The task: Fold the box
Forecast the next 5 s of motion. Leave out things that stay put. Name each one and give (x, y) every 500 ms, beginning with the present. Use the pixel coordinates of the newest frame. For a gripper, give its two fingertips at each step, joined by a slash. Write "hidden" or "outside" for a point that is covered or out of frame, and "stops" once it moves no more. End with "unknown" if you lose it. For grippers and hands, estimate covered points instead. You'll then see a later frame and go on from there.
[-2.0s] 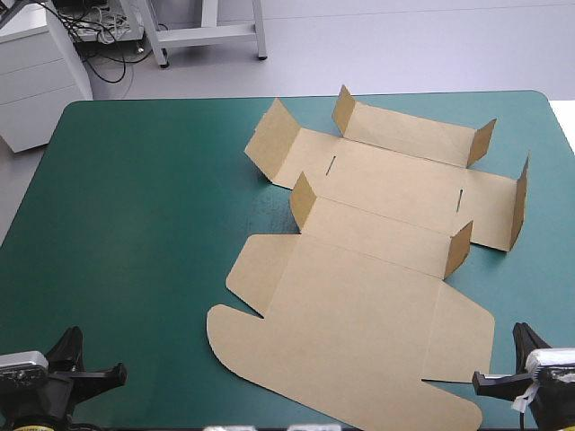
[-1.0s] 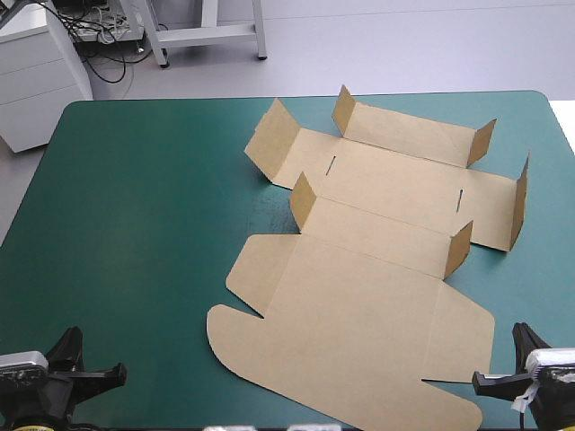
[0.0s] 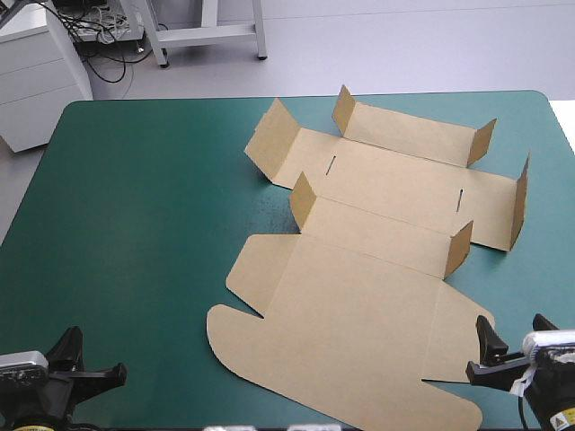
brown cardboard box: (373, 256) (373, 256) (374, 256) (376, 256) (377, 257) (349, 254) (327, 258) (323, 271) (321, 278) stops
right gripper: (481, 316)/(538, 314) (482, 242)/(529, 241) (477, 235)/(511, 235) (469, 242)/(490, 243) (462, 249)/(470, 251) (417, 214)/(421, 213) (366, 186)/(370, 183) (332, 189)/(333, 185) (320, 187)/(325, 178) (323, 170)/(338, 151) (348, 173)/(374, 150)

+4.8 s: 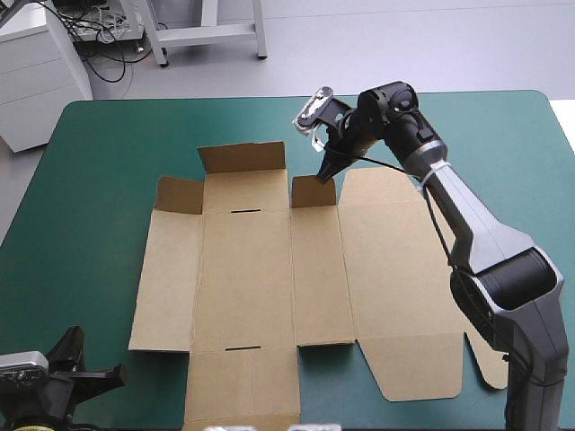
brown cardboard box: (320, 279) (320, 279) (320, 279) (320, 279) (320, 279) (320, 279) (320, 279) (321, 278) (316, 274) (309, 268) (304, 268)
left gripper: (72, 329)/(78, 327) (60, 331)/(89, 325) (49, 333)/(99, 323) (39, 307)/(97, 297) (120, 269)/(140, 272) (159, 270)/(159, 278) (172, 285)/(163, 294) (185, 298)/(170, 308) (180, 286)/(174, 293) (170, 269)/(166, 277) (179, 239)/(176, 247)
right gripper: (325, 161)/(346, 136) (377, 189)/(408, 168) (429, 217)/(471, 199) (461, 272)/(510, 260) (479, 326)/(527, 317) (480, 340)/(529, 332) (478, 342)/(526, 333) (475, 343)/(524, 334) (476, 346)/(524, 336) (476, 350)/(524, 340) (476, 355)/(525, 344)

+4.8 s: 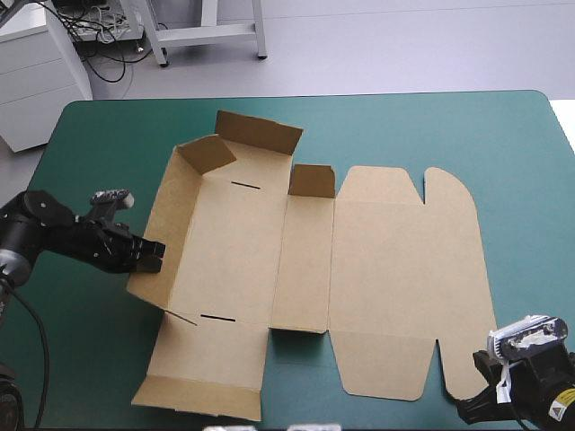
brown cardboard box: (305, 265) (304, 271) (303, 277) (316, 283) (341, 289) (339, 290) (329, 287) stops
left gripper: (164, 260)/(161, 268) (197, 213)/(195, 221) (229, 168)/(229, 175) (253, 176)/(253, 182) (281, 192)/(280, 198) (279, 197)/(278, 202) (273, 190)/(272, 195) (274, 187)/(273, 192) (276, 191)/(275, 197) stops
right gripper: (476, 353)/(525, 342) (477, 357)/(525, 347) (477, 361)/(526, 352) (477, 361)/(526, 352) (484, 359)/(533, 352) (484, 358)/(533, 351) stops

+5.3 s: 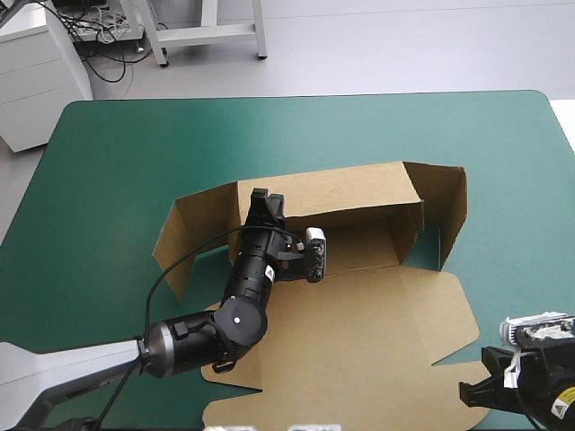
brown cardboard box: (330, 291) (330, 293) (331, 295) (331, 295) (331, 295) (331, 295) (331, 295) (328, 299) (326, 301) stops
right gripper: (484, 349)/(533, 344) (484, 349)/(533, 343) (484, 348)/(533, 343) (470, 328)/(519, 325) (469, 231)/(512, 229) (453, 161)/(490, 159) (443, 174)/(477, 171) (449, 188)/(484, 184) (453, 195)/(489, 193) (454, 198)/(492, 198) (454, 200)/(492, 202)

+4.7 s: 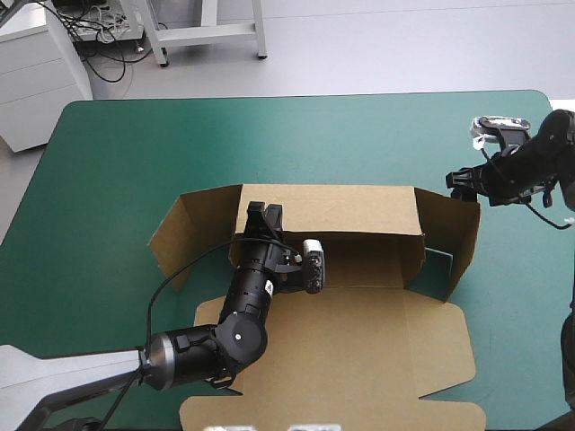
left gripper: (275, 205)/(274, 210) (274, 201)/(273, 207) (273, 198)/(272, 203) (274, 199)/(273, 204) (276, 200)/(275, 206) (277, 200)/(276, 206) (277, 200)/(276, 206) (278, 201)/(277, 206) (280, 199)/(278, 212) (280, 193)/(276, 227) (290, 196)/(284, 239)
right gripper: (455, 200)/(492, 200) (453, 201)/(491, 203) (451, 201)/(490, 206) (449, 226)/(470, 229) (437, 248)/(442, 251) (416, 257)/(419, 263) (401, 257)/(405, 264) (396, 246)/(408, 247) (399, 235)/(420, 228) (400, 236)/(411, 231) (399, 224)/(406, 221)

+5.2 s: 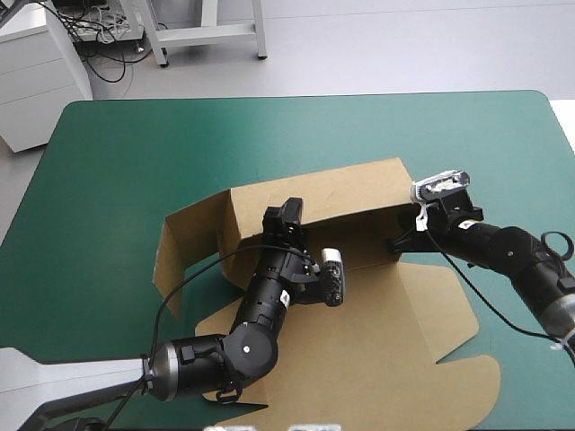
brown cardboard box: (325, 295) (316, 271) (319, 276) (319, 280) (320, 281) (321, 281) (321, 268) (320, 246) (310, 268) (314, 283) (321, 293)
left gripper: (296, 199)/(289, 244) (309, 216)/(303, 254) (310, 253)/(308, 261) (278, 210)/(276, 218) (191, 178)/(190, 185) (103, 168)/(104, 174) (99, 201)/(101, 207) (96, 196)/(99, 202) stops
right gripper: (398, 216)/(404, 213) (389, 187)/(395, 184) (384, 190)/(391, 188) (384, 194)/(390, 191) (384, 195)/(390, 192) (384, 194)/(391, 191) (393, 181)/(400, 179) (414, 157)/(420, 156) (417, 180)/(423, 180) (417, 203)/(423, 203) (407, 216)/(414, 216)

